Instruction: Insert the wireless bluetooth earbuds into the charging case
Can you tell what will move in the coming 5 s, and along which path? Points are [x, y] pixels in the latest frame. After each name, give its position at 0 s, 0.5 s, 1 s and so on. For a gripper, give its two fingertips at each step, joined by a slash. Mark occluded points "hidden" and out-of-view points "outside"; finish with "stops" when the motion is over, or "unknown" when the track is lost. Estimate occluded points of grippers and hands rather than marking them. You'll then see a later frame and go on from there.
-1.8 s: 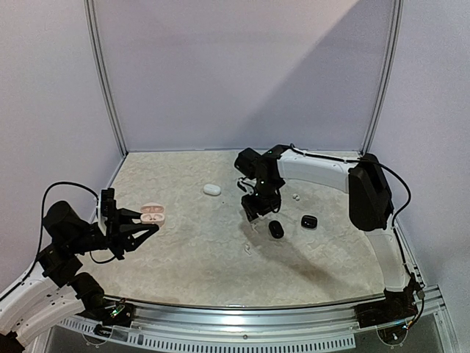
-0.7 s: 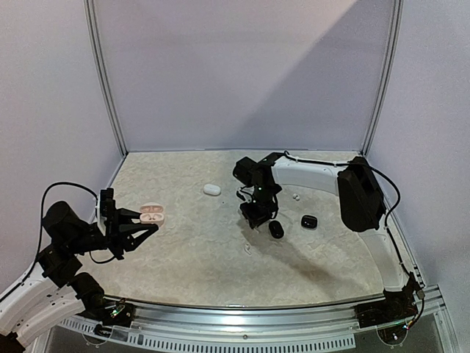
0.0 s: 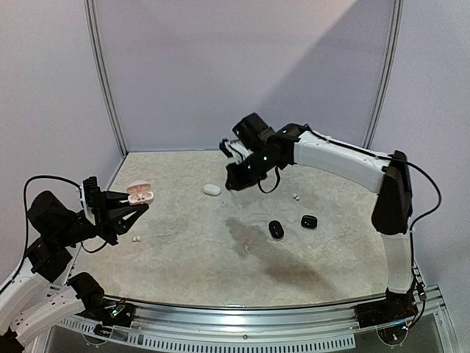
pink charging case: [140, 193] [134, 179] [132, 177] [130, 176] [130, 172] [129, 169] [133, 174] [138, 185] [139, 189] stops
white earbud: [231, 192] [158, 169] [135, 170] [133, 175] [134, 173] [135, 168] [139, 173] [143, 184] [144, 188] stops
robot's left gripper: [145, 196]/[147, 204] [139, 178]/[142, 185] [138, 179]/[140, 187] [137, 177]/[139, 185] [136, 175]/[138, 183] [137, 173]/[139, 180] [141, 180]/[143, 184] [143, 191]/[145, 195] [143, 194]/[146, 198] stops
robot's right gripper: [226, 188]/[229, 187] [144, 146]/[146, 142] [131, 160]/[133, 155] [130, 169]/[131, 164] [132, 171]/[134, 167] [133, 178]/[143, 159] [207, 130]/[217, 126] [239, 229]/[251, 224] [238, 252]/[251, 247] [242, 249]/[248, 247] [236, 259]/[239, 257]

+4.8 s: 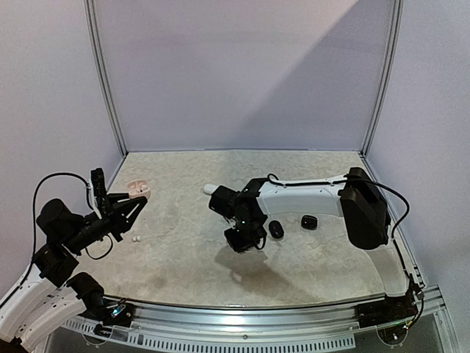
white earbud: [248, 251] hidden hidden hidden hidden [253, 262] [253, 262] [253, 262] hidden hidden hidden
robot's right gripper: [241, 250]/[244, 249] [228, 281]/[232, 276] [236, 274]/[243, 265] [247, 261]/[254, 252] [251, 252]/[254, 249] [247, 253]/[250, 251] [251, 253]/[255, 251] [251, 259]/[260, 254] [257, 259]/[267, 254] [266, 264]/[275, 257] [270, 263]/[276, 253]

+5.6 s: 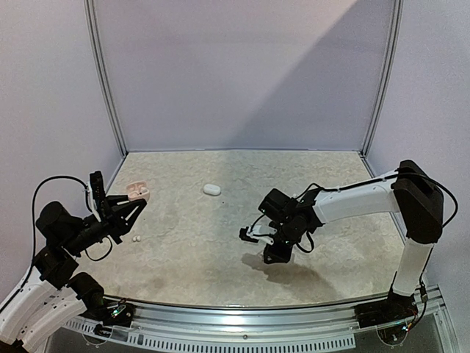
pink charging case: [138, 192] [139, 192] [139, 193] [137, 192] [136, 192] [135, 192] [135, 193] [134, 193] [134, 193] [134, 193] [147, 204]
white earbud: [143, 190] [144, 191] [144, 192] [142, 192] [141, 191] [140, 191] [140, 192] [140, 192] [140, 192] [140, 192] [152, 206]
white earbud: [261, 257] hidden [245, 272] [253, 268] [266, 261] [276, 257] [276, 257] [276, 257] [276, 258] [276, 259] [216, 187]
robot's left gripper: [142, 196]/[145, 200] [142, 197]/[145, 201] [143, 197]/[145, 201] [141, 197]/[144, 201] [140, 196]/[143, 201] [139, 196]/[142, 200] [139, 196]/[142, 201] [139, 197]/[142, 201] [139, 197]/[142, 201] [139, 197]/[142, 201] [151, 208]/[152, 214]
robot's right gripper: [266, 262]/[268, 256] [265, 260]/[266, 259] [243, 262]/[244, 262] [249, 262]/[250, 263] [270, 259]/[271, 261] [287, 254]/[289, 259] [262, 242]/[274, 238] [272, 259]/[284, 250] [270, 259]/[278, 254] [270, 258]/[274, 256] [209, 186]/[211, 185]

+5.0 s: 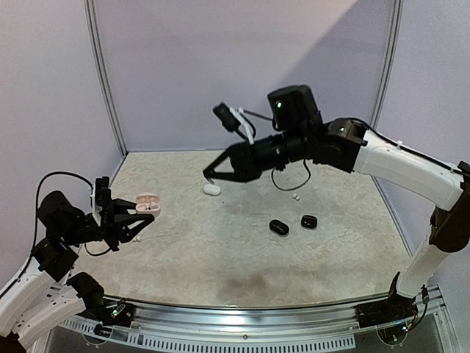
pink charging case: [148, 204] [158, 216] [163, 222] [164, 223] [165, 224] [169, 215] [171, 209] [164, 208] [156, 207] [153, 208] [152, 210]
white earbud: [154, 207] [163, 221] [168, 227] [169, 227] [170, 228] [174, 218] [176, 212] [169, 209] [162, 208] [159, 208] [158, 210]
white earbud: [211, 181] [162, 182] [149, 212] [149, 221] [152, 223] [152, 215] [181, 198] [236, 221] [277, 256] stops
robot's left gripper: [152, 209]/[153, 216] [162, 225]/[159, 234] [167, 226]/[162, 235] [168, 224]/[163, 233] [170, 225]/[165, 235] [173, 217]/[170, 226] [174, 215]/[173, 222] [165, 213]/[165, 219] [160, 213]/[161, 218] [157, 213]/[158, 218] [156, 214]/[157, 220]
robot's right gripper: [204, 176]/[206, 175] [153, 193]/[151, 190] [147, 210]/[145, 206] [149, 221]/[147, 218] [151, 222]/[150, 218] [151, 211]/[150, 206] [177, 193]/[176, 190] [250, 221]/[253, 222] [275, 254]/[279, 255] [272, 250]/[283, 251] [269, 248]/[275, 246]

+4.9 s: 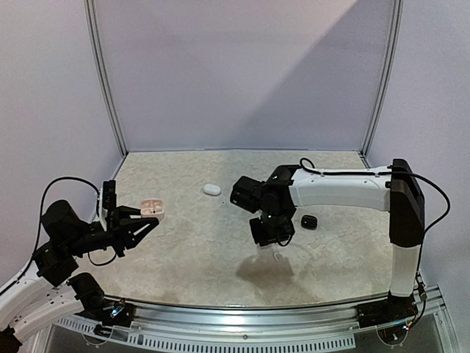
pink charging case: [152, 210] [152, 210] [152, 210] [152, 210] [152, 210] [152, 210] [152, 211] [153, 214] [158, 220] [162, 226] [168, 229]
white earbud: [158, 210] [158, 210] [158, 210] [158, 210] [158, 210] [157, 210] [157, 212] [159, 214] [163, 222] [167, 231] [173, 234]
white earbud: [276, 257] [276, 257] [278, 254] [290, 251] [296, 249] [296, 249] [294, 248] [286, 245] [236, 213] [178, 187] [155, 220]
robot's left gripper: [156, 214]/[157, 219] [156, 215]/[158, 220] [156, 215]/[157, 221] [156, 215]/[157, 221] [156, 215]/[157, 221] [156, 215]/[157, 220] [155, 215]/[157, 221] [157, 218]/[158, 224] [164, 224]/[163, 232] [165, 238]/[160, 247] [176, 237]/[170, 246]
robot's right gripper: [265, 242]/[275, 240] [275, 253]/[277, 253] [277, 250]/[279, 250] [291, 248]/[294, 247] [295, 243]/[303, 241] [289, 245]/[303, 243] [292, 245]/[299, 244] [290, 245]/[294, 246] [224, 192]/[226, 192] [158, 184]/[156, 181] [143, 217]/[141, 214]

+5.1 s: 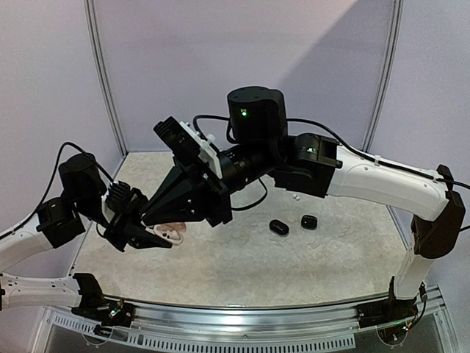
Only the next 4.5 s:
pink charging case: [170, 230] [165, 232] [167, 220] [167, 216] [167, 226] [173, 227] [174, 217] [170, 206] stops
white earbud: [174, 235] [170, 238] [172, 225] [173, 221] [174, 229] [179, 230] [180, 221] [175, 208] stops
white earbud: [149, 229] [150, 233] [150, 218] [156, 207] [153, 220] [150, 221] [194, 214] [271, 226] [272, 256] [263, 254]
robot's left gripper: [174, 234]/[169, 244] [170, 234]/[165, 245] [172, 224]/[170, 236] [171, 213]/[172, 224] [175, 229]/[172, 240] [175, 229]/[172, 240] [179, 218]/[179, 226] [171, 211]/[173, 218] stops
robot's right gripper: [144, 223]/[142, 220] [144, 228]/[143, 225] [139, 222]/[138, 219] [147, 183]/[147, 179] [138, 210]/[136, 207] [137, 227]/[136, 224] [178, 176]/[179, 175] [274, 232]/[275, 232] [268, 251]/[270, 251] [259, 248]/[261, 250]

